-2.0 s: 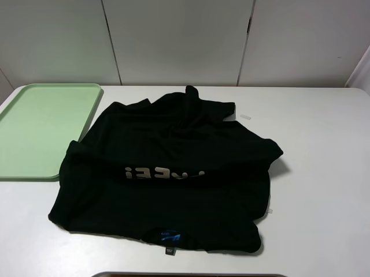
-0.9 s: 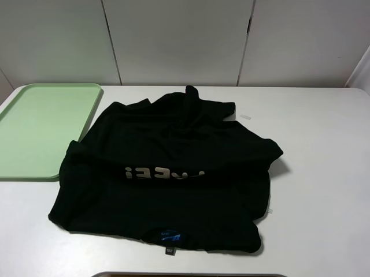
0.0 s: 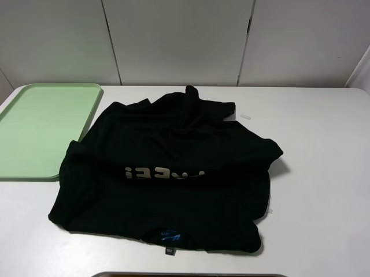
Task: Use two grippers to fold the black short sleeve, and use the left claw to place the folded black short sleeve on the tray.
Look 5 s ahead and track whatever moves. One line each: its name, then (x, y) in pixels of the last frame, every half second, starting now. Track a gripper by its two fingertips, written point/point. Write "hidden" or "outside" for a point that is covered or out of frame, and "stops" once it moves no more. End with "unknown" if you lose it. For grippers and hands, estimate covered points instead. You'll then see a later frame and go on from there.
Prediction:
left gripper: outside outside outside (45, 95)/(38, 84) (58, 113)/(58, 100) (75, 136)/(83, 121) (79, 148)/(90, 132) (80, 157)/(92, 140) (83, 160)/(95, 141) (87, 156)/(98, 137) (91, 165)/(101, 144)
right gripper: outside outside outside (305, 61)/(338, 62) (290, 96)/(304, 90) (271, 140)/(261, 126) (268, 160)/(254, 143) (268, 174)/(256, 156) (262, 184)/(250, 166) (259, 188)/(248, 171) (255, 187)/(244, 170)

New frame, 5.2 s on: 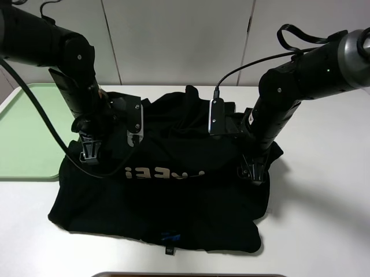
black short-sleeve shirt: (165, 172) (165, 172) (165, 172) (165, 172) (165, 172) (165, 171) (166, 169) (166, 163) (166, 158) (167, 140) (166, 94)
left gripper: (92, 168)/(102, 146) (94, 173)/(102, 151) (96, 174)/(102, 157) (97, 172)/(101, 163) (97, 171)/(100, 165) (97, 169)/(99, 163) (94, 162)/(97, 156) (85, 153)/(88, 147) (76, 143)/(80, 138) (57, 119)/(61, 114) (29, 70)/(34, 66)
right gripper: (254, 187)/(243, 170) (253, 190)/(243, 174) (253, 188)/(246, 176) (253, 186)/(249, 180) (253, 186)/(250, 181) (254, 184)/(251, 180) (257, 179)/(254, 174) (263, 165)/(260, 160) (269, 151)/(266, 146) (280, 140)/(276, 135) (295, 93)/(292, 88)

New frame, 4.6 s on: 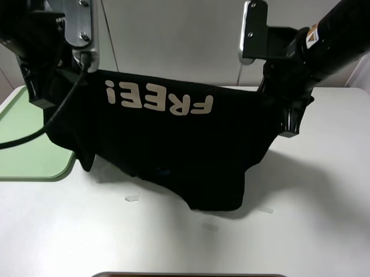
black short-sleeve shirt: (168, 131) (165, 80) (166, 62) (165, 66) (163, 69) (164, 73) (165, 79) (166, 83) (168, 87) (169, 91) (182, 89)
left gripper: (49, 109)/(53, 104) (22, 55)/(27, 51) outside outside outside outside outside outside outside outside outside
right gripper: (284, 137)/(280, 132) (300, 76)/(297, 71) (321, 16)/(317, 12) outside outside outside outside outside outside outside outside

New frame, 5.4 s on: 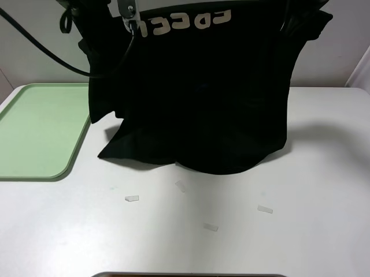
black short-sleeve shirt: (198, 87) (201, 99) (206, 112) (207, 122) (206, 132) stops
left gripper: (103, 53)/(106, 50) (114, 81)/(118, 78) (114, 107)/(118, 103) (107, 119)/(115, 114) (95, 121)/(112, 114) (91, 98)/(96, 78) (46, 55)/(38, 14) outside outside outside outside
right gripper: (282, 36)/(285, 33) (278, 64)/(282, 61) (279, 83)/(283, 80) (287, 93)/(295, 87) (299, 100)/(315, 90) (283, 105)/(317, 82) (277, 107)/(313, 91) (275, 108)/(311, 92) (273, 108)/(310, 92) (272, 108)/(309, 94) (270, 106)/(308, 93)

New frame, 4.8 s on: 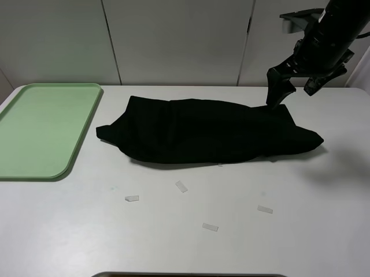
black short-sleeve shirt: (206, 132) (206, 132) (206, 132) (206, 132) (206, 132) (207, 132) (207, 132) (228, 130) (255, 128) (277, 126) (274, 130)
right gripper: (271, 109)/(309, 95) (267, 99)/(308, 88) (276, 110)/(313, 104) (275, 115)/(309, 112) (281, 124)/(303, 123) (283, 127)/(293, 127) (282, 127)/(288, 127) (301, 118)/(306, 117) (326, 105)/(331, 105) (343, 97)/(349, 97) (324, 105)/(329, 105)

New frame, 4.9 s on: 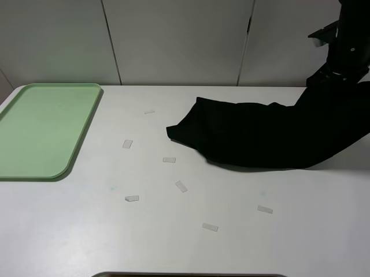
black short-sleeve shirt: (277, 129) (266, 133) (257, 134) (251, 134) stops
right gripper: (332, 102)/(338, 102) (298, 117)/(304, 117) (270, 114)/(299, 107) (267, 88)/(308, 77) (278, 100)/(320, 90) (273, 121)/(306, 117) (269, 130)/(296, 129) (275, 101)/(317, 98) (306, 100)/(354, 94) outside outside

